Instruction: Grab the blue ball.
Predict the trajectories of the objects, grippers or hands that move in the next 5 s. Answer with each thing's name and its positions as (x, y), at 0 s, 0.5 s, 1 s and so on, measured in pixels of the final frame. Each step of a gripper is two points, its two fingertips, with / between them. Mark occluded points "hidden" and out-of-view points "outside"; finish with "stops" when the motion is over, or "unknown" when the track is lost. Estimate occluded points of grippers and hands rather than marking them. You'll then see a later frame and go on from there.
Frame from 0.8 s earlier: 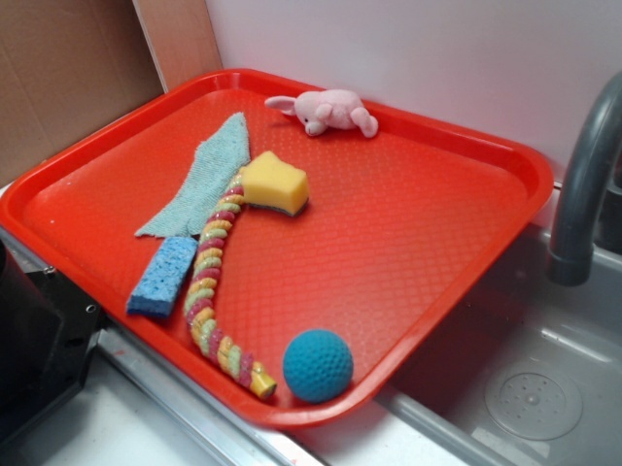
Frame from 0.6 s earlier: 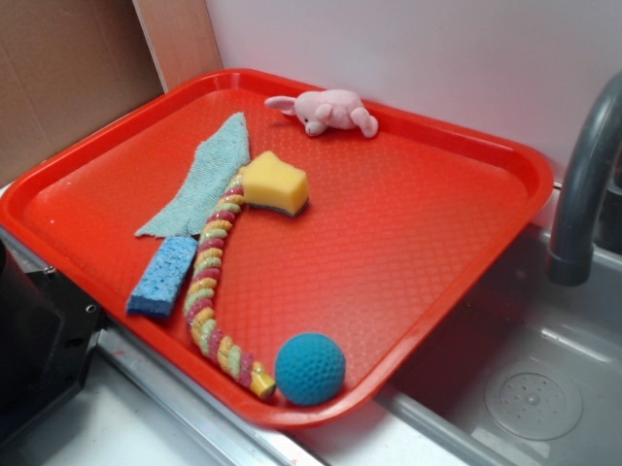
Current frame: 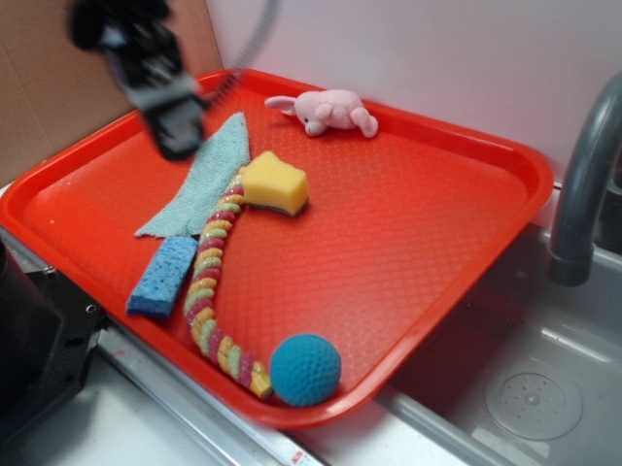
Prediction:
blue ball: (305, 370) (305, 370) (307, 372) (309, 376) (312, 355) (465, 216) (453, 145) (410, 134) (384, 128) (384, 128) hidden
robot's right gripper: (173, 111)/(203, 159) (318, 269)/(296, 351) (328, 278)/(303, 357) (379, 346)/(331, 419) (342, 324)/(278, 412) (314, 296)/(261, 389) (332, 225)/(314, 305) (361, 194)/(370, 261) (334, 188)/(362, 250) (320, 158)/(362, 211) (330, 146)/(390, 173)

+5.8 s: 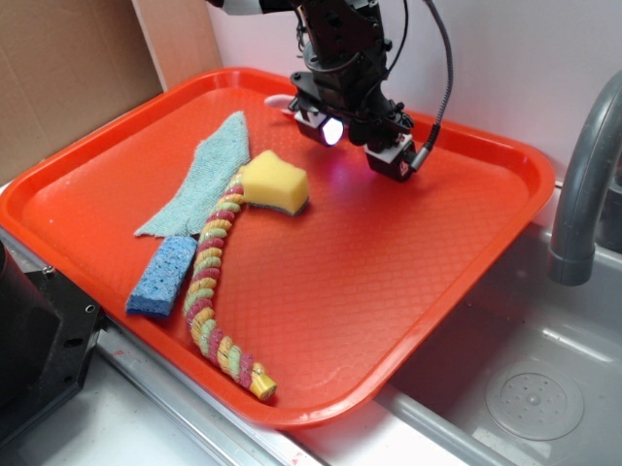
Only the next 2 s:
pink plush bunny: (327, 112) (333, 102) (336, 102) (335, 115) (335, 115)
robot's right gripper: (338, 138)/(395, 161) (367, 124)/(417, 147) (357, 132)/(389, 150) (272, 97)/(301, 107) (170, 88)/(204, 98)

